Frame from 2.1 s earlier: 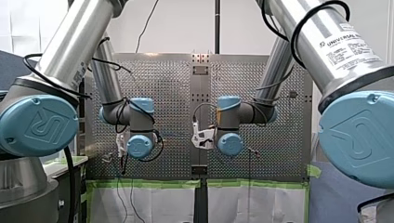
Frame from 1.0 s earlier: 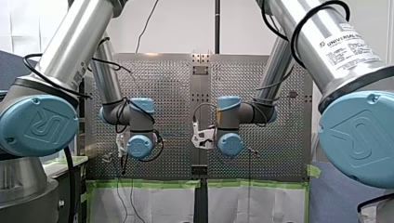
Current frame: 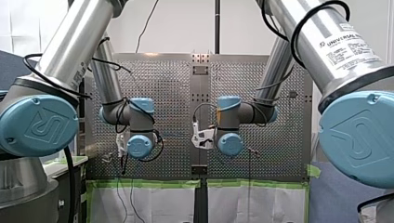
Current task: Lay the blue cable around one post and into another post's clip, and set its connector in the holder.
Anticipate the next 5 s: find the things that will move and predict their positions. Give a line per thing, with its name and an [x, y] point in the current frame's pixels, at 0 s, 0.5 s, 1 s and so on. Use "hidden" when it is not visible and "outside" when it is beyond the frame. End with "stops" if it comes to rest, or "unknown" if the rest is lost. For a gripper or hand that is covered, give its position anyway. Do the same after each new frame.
blue cable with connector: [133, 179] [133, 179] [133, 179] [133, 179] [132, 182] [132, 182] [132, 181] [132, 178] [133, 171] [135, 165] [135, 158]
robot's left gripper: [155, 136] [155, 136] [155, 136] [155, 136] [154, 140] [154, 140] [154, 140] [161, 128] [161, 111] [154, 104] [143, 94]
robot's right gripper: [214, 132] [214, 132] [214, 132] [214, 132] [213, 132] [205, 140] [203, 147] [204, 138] [204, 113] [207, 91] [205, 85]

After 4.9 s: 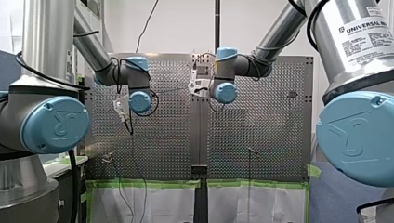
blue cable with connector: [136, 159] [130, 154] [126, 147] [126, 140] [127, 134] [122, 137] [116, 140] [113, 143] [111, 145] stops
robot's left gripper: [146, 96] [130, 85] [124, 70] [121, 56] [115, 49] [107, 40] [104, 48] [105, 57] [105, 62] [109, 71] [113, 77]
robot's right gripper: [206, 86] [201, 78] [193, 63] [186, 45] [183, 37] [176, 41] [171, 50] [169, 59] [169, 63] [173, 66] [178, 69]

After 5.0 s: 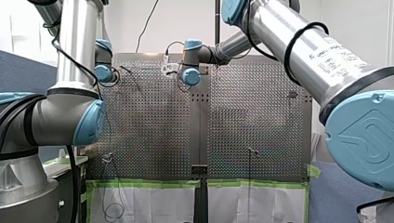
blue cable with connector: [113, 148] [113, 148] [113, 149] [113, 149] [113, 148] [121, 143] [129, 134] [131, 131] [137, 128] [140, 124] [144, 120]
robot's left gripper: [113, 77] [114, 80] [117, 80] [114, 84] [117, 83] [115, 84] [117, 83] [116, 86] stops
robot's right gripper: [178, 69] [180, 74] [180, 76] [182, 78] [183, 79] [185, 85] [189, 95] [197, 104] [209, 115] [219, 124] [239, 133]

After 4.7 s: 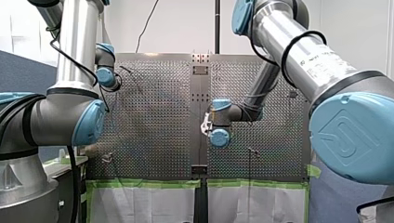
blue cable with connector: [142, 122] [146, 119] [150, 116] [156, 116] [163, 118] [168, 121] [171, 124] [168, 124] [165, 124] [164, 125] [162, 127]
robot's right gripper: [226, 128] [248, 136] [265, 148] [281, 168] [301, 179] [314, 179] [308, 184] [292, 166] [291, 148] [285, 150] [280, 152]

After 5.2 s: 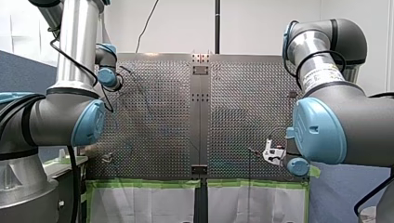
robot's left gripper: [116, 86] [118, 86] [118, 88] [115, 79] [115, 80] [116, 79] [119, 86] [119, 88] [118, 85] [109, 92] [106, 84]

